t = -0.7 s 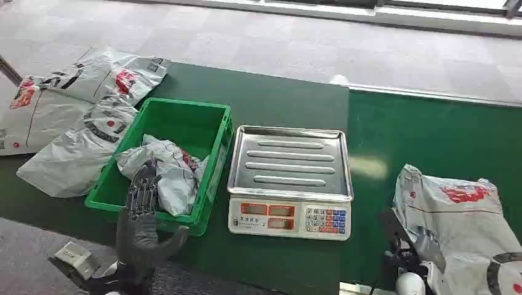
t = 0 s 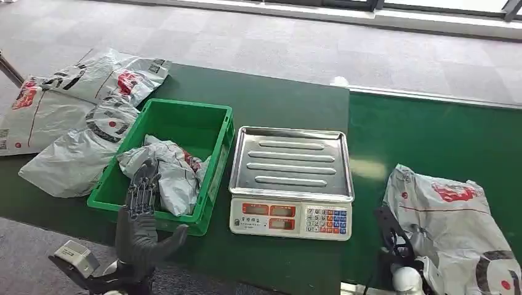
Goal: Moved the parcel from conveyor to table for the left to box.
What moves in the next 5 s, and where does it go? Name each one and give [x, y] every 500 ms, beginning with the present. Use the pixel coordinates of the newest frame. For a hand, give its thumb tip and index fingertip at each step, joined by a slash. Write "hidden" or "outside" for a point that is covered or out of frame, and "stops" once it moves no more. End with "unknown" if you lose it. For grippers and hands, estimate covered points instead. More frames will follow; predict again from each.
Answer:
white printed plastic parcel: [451, 240] [448, 240] [445, 240] hidden [349, 80] [297, 108] [237, 146] [231, 154] stops
left robot hand: [184, 229]/[153, 161] [184, 228]/[153, 161] [184, 227]/[153, 161] [182, 227]/[148, 158] [179, 222]/[141, 153] [180, 209]/[140, 141] [183, 195]/[144, 128] [184, 194]/[145, 125] [184, 194]/[145, 125] [209, 176]/[182, 114] [241, 154]/[228, 99]
right robot hand: [414, 227]/[426, 217] [418, 229]/[426, 218] [421, 231]/[427, 220] outside [341, 100]/[361, 87] [292, 121]/[307, 110] [234, 154]/[238, 141] [226, 170]/[218, 149] [227, 173]/[215, 151] [284, 177]/[289, 143] [356, 181]/[381, 132]

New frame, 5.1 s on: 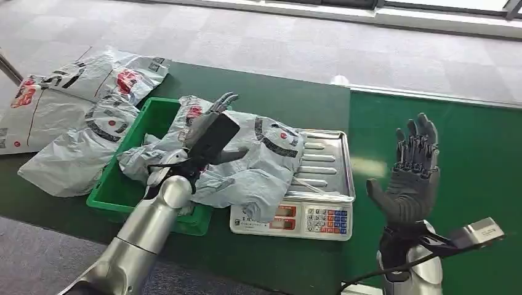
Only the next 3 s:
white printed plastic parcel: [233, 156] [234, 156] [232, 151] [227, 143] [222, 134] [161, 108] [102, 86]
left robot hand: [247, 150]/[237, 96] [256, 173]/[259, 127] [255, 173]/[260, 132] [248, 158]/[248, 121] [240, 144]/[236, 109] [168, 112]/[152, 84] [98, 86]/[73, 64]
right robot hand: [370, 182]/[400, 130] [399, 173]/[449, 135] [408, 172]/[465, 140] [404, 176]/[458, 144] [400, 181]/[451, 149] [400, 186]/[451, 154] [401, 190]/[453, 157]

